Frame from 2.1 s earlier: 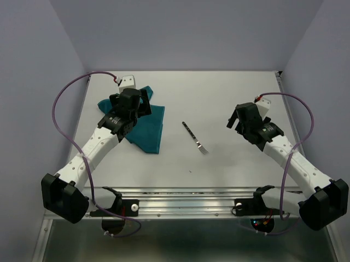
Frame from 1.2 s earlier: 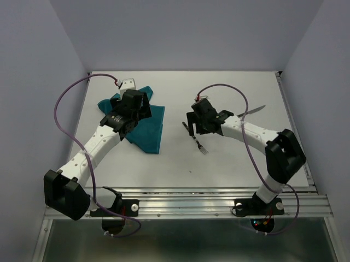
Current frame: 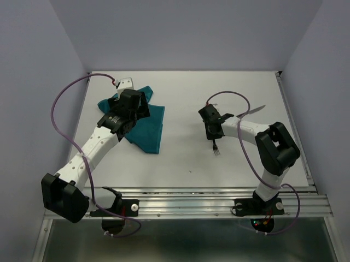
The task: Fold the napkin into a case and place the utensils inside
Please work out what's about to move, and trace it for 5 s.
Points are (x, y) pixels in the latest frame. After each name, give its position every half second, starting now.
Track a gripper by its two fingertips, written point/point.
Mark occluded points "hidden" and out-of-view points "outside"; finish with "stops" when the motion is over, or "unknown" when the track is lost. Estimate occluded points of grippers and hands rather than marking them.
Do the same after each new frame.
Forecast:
dark-handled fork: (213, 138) (226, 141) (226, 141) (226, 141) (226, 141) (226, 141) (226, 141) (226, 141) (226, 141) (226, 141) hidden
robot's left gripper: (124, 112)/(143, 108) (135, 115)/(152, 113) (149, 110)/(164, 110) (156, 108)/(169, 108) (157, 109)/(167, 109) (159, 108)/(166, 108) (158, 108)/(165, 107) (158, 107)/(158, 107) (149, 108)/(149, 108) (126, 118)/(126, 118) (118, 123)/(118, 123)
robot's right gripper: (212, 137)/(214, 137) (226, 139)/(229, 139) (223, 132)/(237, 132) (224, 130)/(238, 131) (224, 131)/(238, 132) (223, 131)/(238, 132) (223, 131)/(237, 133) (223, 132)/(237, 133) (205, 137)/(218, 137) (170, 133)/(182, 131) (155, 129)/(166, 126)

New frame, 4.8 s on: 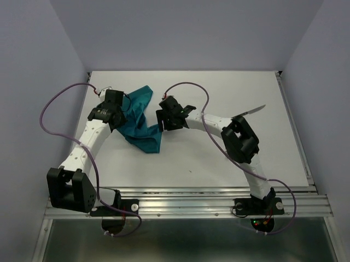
teal cloth napkin: (133, 120) (134, 120) (139, 119) (163, 112) (169, 99) (170, 95) (169, 103) (167, 123) (163, 129) (163, 118) (163, 124)
robot's left gripper: (119, 123)/(119, 123) (117, 122)/(117, 122) (117, 123)/(117, 123) (122, 93)/(122, 93) (112, 51)/(112, 51) (102, 49)/(102, 49) (67, 62)/(67, 62) (97, 63)/(97, 63) (112, 85)/(112, 85) (118, 84)/(118, 84) (119, 94)/(119, 94)
robot's right gripper: (160, 130)/(171, 128) (155, 127)/(161, 126) (169, 125)/(169, 125) (209, 89)/(209, 89) (230, 64)/(230, 64) (239, 47)/(239, 47) (267, 52)/(267, 52) (245, 59)/(245, 59) (212, 81)/(212, 81) (208, 75)/(208, 75) (211, 100)/(211, 100)

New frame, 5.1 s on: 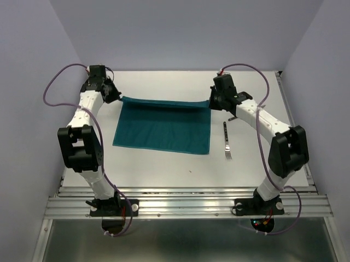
teal cloth napkin: (164, 126) (163, 129) (163, 127) (164, 125) (167, 118) (166, 120) (167, 130) (168, 131) stops
robot's left gripper: (118, 98)/(118, 98) (116, 114)/(116, 114) (116, 120)/(116, 120) (116, 91)/(116, 91) (122, 80)/(122, 80) (124, 80)/(124, 80) (123, 107)/(123, 107) (120, 114)/(120, 114) (120, 123)/(120, 123) (112, 121)/(123, 114) (117, 126)/(126, 121)
robot's right gripper: (210, 105)/(210, 105) (206, 133)/(206, 133) (207, 135)/(207, 135) (214, 102)/(214, 102) (217, 83)/(217, 83) (218, 94)/(218, 94) (213, 130)/(213, 130) (208, 144)/(208, 144) (207, 150)/(207, 150) (210, 150)/(220, 154) (208, 152)/(212, 153)

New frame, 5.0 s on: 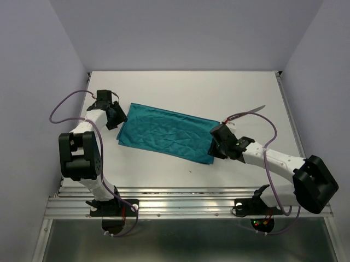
robot's left gripper: (117, 126)/(126, 121) (120, 132)/(128, 126) (121, 138)/(129, 133) (117, 139)/(125, 134) (123, 150)/(130, 146) (125, 148)/(129, 145) (123, 149)/(130, 144) (124, 149)/(126, 147) (126, 147)/(126, 147) (127, 141)/(127, 141) (127, 141)/(127, 141)
robot's right gripper: (208, 152)/(212, 153) (207, 155)/(209, 156) (215, 146)/(218, 147) (217, 136)/(223, 138) (217, 136)/(223, 138) (218, 141)/(226, 143) (220, 145)/(227, 147) (220, 145)/(227, 147) (219, 147)/(227, 149) (216, 152)/(222, 155) (217, 152)/(224, 155)

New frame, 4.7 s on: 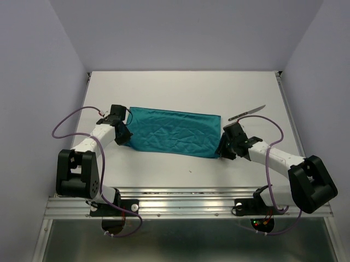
dark-handled fork: (226, 141) (230, 144) (236, 146) stops
robot's left gripper: (127, 141)/(127, 141) (128, 141)/(128, 141) (127, 140)/(127, 140) (127, 140)/(127, 140) (128, 139)/(128, 139) (128, 139)/(128, 139) (127, 120)/(127, 120) (122, 128)/(122, 128) (124, 134)/(124, 134) (122, 132)/(122, 132) (123, 138)/(123, 138)
robot's right gripper: (216, 152)/(221, 155) (219, 152)/(227, 155) (224, 149)/(232, 153) (216, 149)/(223, 152) (217, 153)/(219, 154) (218, 153)/(218, 153) (216, 141)/(216, 141) (216, 148)/(216, 148) (214, 154)/(214, 154) (214, 151)/(214, 151) (213, 154)/(213, 154)

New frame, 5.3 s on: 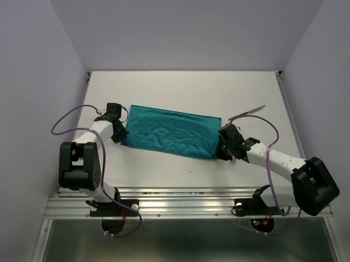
teal cloth napkin: (172, 132) (172, 132) (172, 133) (172, 133) (172, 133) (172, 133) (172, 133) (172, 133) (172, 133) (172, 135) (173, 142)
robot's left gripper: (123, 140)/(123, 140) (123, 141)/(123, 141) (121, 145)/(126, 142) (135, 114)/(136, 114) (163, 114)/(164, 114) (167, 113)/(168, 113) (167, 113)/(167, 113) (161, 112)/(163, 112) (141, 109)/(142, 109) (132, 109)/(133, 108) (128, 122)/(129, 122)
robot's right gripper: (214, 156)/(214, 156) (216, 155)/(216, 155) (213, 154)/(221, 157) (208, 131)/(212, 132) (180, 114)/(182, 114) (175, 115)/(177, 116) (193, 118)/(194, 118) (211, 118)/(212, 118) (211, 118)/(213, 118) (213, 120)/(214, 121) (215, 128)/(216, 129)

